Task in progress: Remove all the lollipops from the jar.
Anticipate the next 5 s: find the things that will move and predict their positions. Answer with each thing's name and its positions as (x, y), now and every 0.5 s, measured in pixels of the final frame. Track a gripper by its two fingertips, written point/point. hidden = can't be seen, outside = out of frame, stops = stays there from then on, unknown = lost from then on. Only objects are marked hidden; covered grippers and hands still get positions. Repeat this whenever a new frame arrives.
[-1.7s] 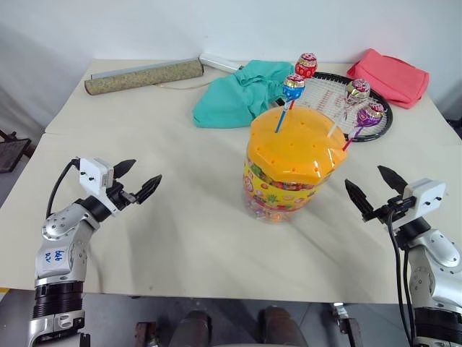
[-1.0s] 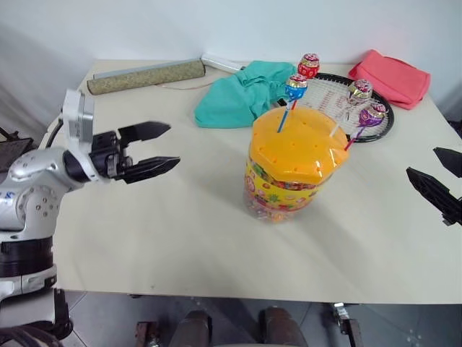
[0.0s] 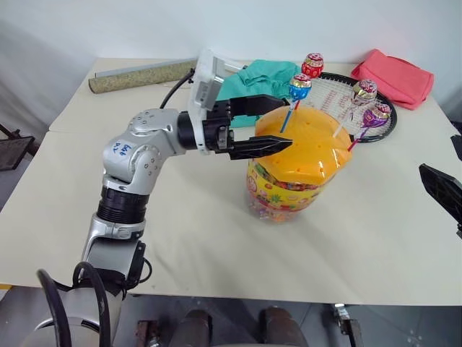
blue lollipop: (297, 95) (298, 92) (298, 89) (237, 107) (168, 158) (178, 181) (204, 161) (210, 141) (213, 132) (215, 130) (210, 131)
red lollipop: (310, 72) (310, 73) (310, 75) (306, 73) (308, 74) (311, 75) (317, 76) (319, 75) (315, 74) (301, 61) (199, 71)
purple lollipop: (373, 121) (375, 121) (377, 121) (372, 119) (373, 119) (375, 118) (380, 120) (382, 120) (378, 119) (377, 119) (369, 117)
silver and pink lollipop: (360, 98) (361, 99) (361, 100) (355, 97) (354, 97) (354, 97) (361, 99) (363, 99) (358, 98) (357, 97) (350, 96)
left gripper: (286, 103)/(293, 142) (290, 107)/(295, 131) (294, 110)/(297, 121) (238, 127)/(241, 132) (169, 169)/(172, 172) (153, 191)/(163, 194) (154, 151)/(170, 169) (234, 89)/(245, 122) (293, 76)/(301, 99) (302, 69)/(305, 75) (204, 74)/(208, 76)
right gripper: (450, 137)/(419, 165) (451, 139)/(425, 172) (451, 141)/(430, 179) (443, 139)/(427, 180) (426, 142)/(412, 183) (415, 154)/(400, 192) (430, 142)/(413, 180) (455, 130)/(436, 168) (461, 133)/(442, 170) (461, 132)/(440, 170) (445, 138)/(429, 177)

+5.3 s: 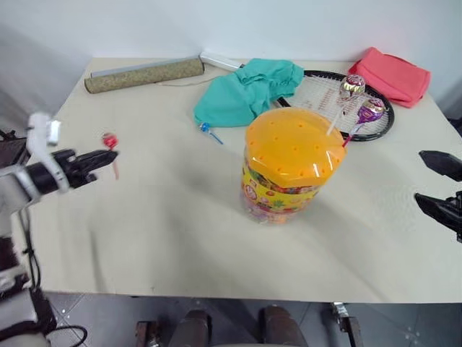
blue lollipop: (209, 131) (216, 131) (214, 131) (219, 131) (209, 131) stops
red lollipop: (111, 148) (123, 204) (130, 206) (139, 195) stops
purple lollipop: (367, 116) (376, 118) (376, 118) (386, 120) (369, 117) (375, 118) hidden (421, 195) (410, 208) (405, 211) (409, 212)
silver and pink lollipop: (348, 95) (356, 97) (354, 96) (364, 98) (346, 96) (352, 96) (360, 98) (349, 95) (351, 95) (350, 95) (367, 105)
left gripper: (115, 151)/(118, 153) (127, 207)/(130, 208) (119, 203)/(139, 205) (126, 131)/(138, 157) (200, 114)/(202, 156) (199, 127)/(203, 166) (201, 126)/(204, 167) (204, 129)/(206, 169) (199, 132)/(202, 171) (191, 129)/(196, 166) (193, 132)/(197, 169)
right gripper: (419, 153)/(414, 194) (405, 162)/(400, 201) (398, 167)/(387, 198) (418, 156)/(393, 184) (390, 123)/(367, 150) (353, 130)/(343, 140) (437, 80)/(435, 85) (416, 205)/(413, 207) (406, 215)/(402, 218) (402, 159)/(392, 183) (393, 139)/(385, 167)

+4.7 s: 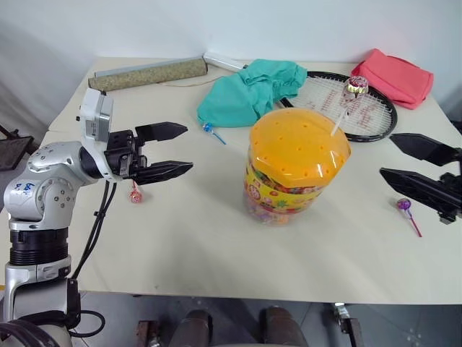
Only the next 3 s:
silver and pink lollipop: (352, 95) (377, 111) (402, 126) (417, 157) (404, 216) (402, 220) (397, 220)
left gripper: (188, 129)/(193, 164) (197, 134)/(199, 173) (206, 140)/(205, 181) (213, 151)/(210, 194) (207, 172)/(202, 215) (179, 177)/(181, 216) (156, 182)/(165, 215)
right gripper: (389, 136)/(380, 170) (396, 142)/(388, 165) (402, 148)/(397, 160) (405, 170)/(401, 173) (403, 224)/(393, 231) (403, 207)/(385, 228) (396, 179)/(377, 215)

